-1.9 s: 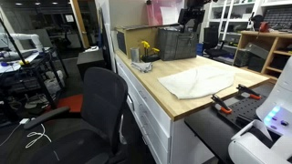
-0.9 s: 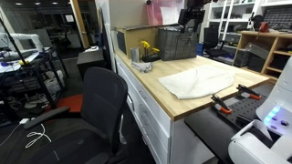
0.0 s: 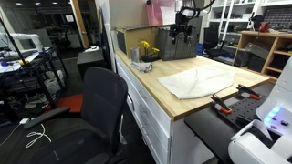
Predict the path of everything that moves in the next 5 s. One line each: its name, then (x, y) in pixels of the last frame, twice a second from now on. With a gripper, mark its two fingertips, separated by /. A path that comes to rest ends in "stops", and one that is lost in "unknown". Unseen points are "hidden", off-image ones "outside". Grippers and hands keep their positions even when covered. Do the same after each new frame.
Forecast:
gripper: (184, 43)/(174, 44) (182, 53)/(172, 56) (181, 55)/(172, 58) (179, 64)/(169, 66) (171, 70)/(161, 71) (169, 74)/(158, 76) (166, 78)/(157, 80) (163, 78)/(160, 79) (162, 78)/(162, 78) (169, 73)/(168, 73) (180, 67)/(179, 68)

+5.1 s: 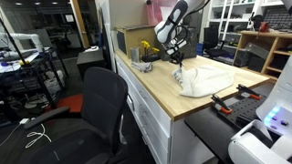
white printed towel: (203, 81) (206, 79) (209, 78) (211, 77) (212, 75) stops
gripper: (181, 67)/(181, 67) (194, 63)/(194, 63) (203, 61)/(202, 61) (208, 57)/(207, 58) (212, 53)/(212, 54) (213, 55)/(212, 55) (213, 56)/(212, 56) (210, 56)/(209, 57) (209, 56)/(209, 56) (210, 51)/(210, 51) (206, 52)/(204, 54)

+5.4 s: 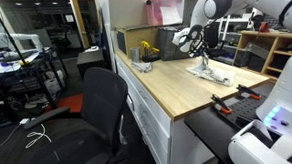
gripper: (209, 49)/(204, 55) (214, 50)/(206, 58) (219, 55)/(210, 62) (224, 62)/(214, 69) (227, 66)/(217, 72) (225, 69)/(222, 71) (226, 69)/(226, 69) (242, 67)/(242, 67) (245, 63)/(239, 69) (235, 58)/(225, 66) (219, 55)/(209, 61)

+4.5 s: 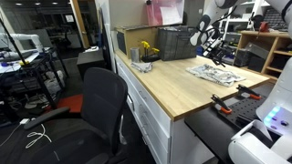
gripper: (236, 58)/(226, 67) (221, 55)/(210, 61) (206, 58)/(196, 62) (205, 62)/(195, 65) (205, 62)/(195, 64) (202, 64)/(192, 66) (204, 65)/(194, 67) (207, 67)/(200, 70) (210, 66)/(209, 67) (206, 59)/(206, 59) (210, 58)/(209, 58)

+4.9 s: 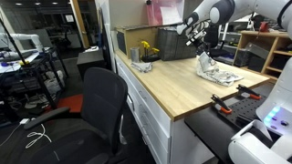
white printed towel: (216, 72) (219, 71) (223, 73) (225, 75) (226, 77) (226, 78) stops
gripper: (209, 58)/(209, 58) (218, 57)/(217, 58) (232, 61)/(231, 62) (245, 66)/(239, 70) (249, 61)/(234, 68) (243, 61)/(228, 64) (229, 60)/(216, 61) (218, 64)/(205, 64) (215, 71)/(203, 72) (217, 72)/(204, 74) (217, 72)/(204, 74)

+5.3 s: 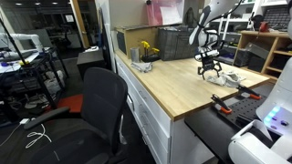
white printed towel: (226, 79) (227, 79) (224, 77) (216, 72) (205, 67) (203, 65) (198, 63) (190, 67) stops
gripper: (218, 77)/(205, 79) (217, 81)/(210, 83) (214, 77)/(213, 77) (203, 61)/(202, 62) (198, 55)/(197, 55) (202, 53)/(200, 53) (197, 50)/(196, 51) (190, 49)/(185, 52) (197, 48)/(187, 51) (201, 54)/(190, 57) (202, 59)/(190, 61)

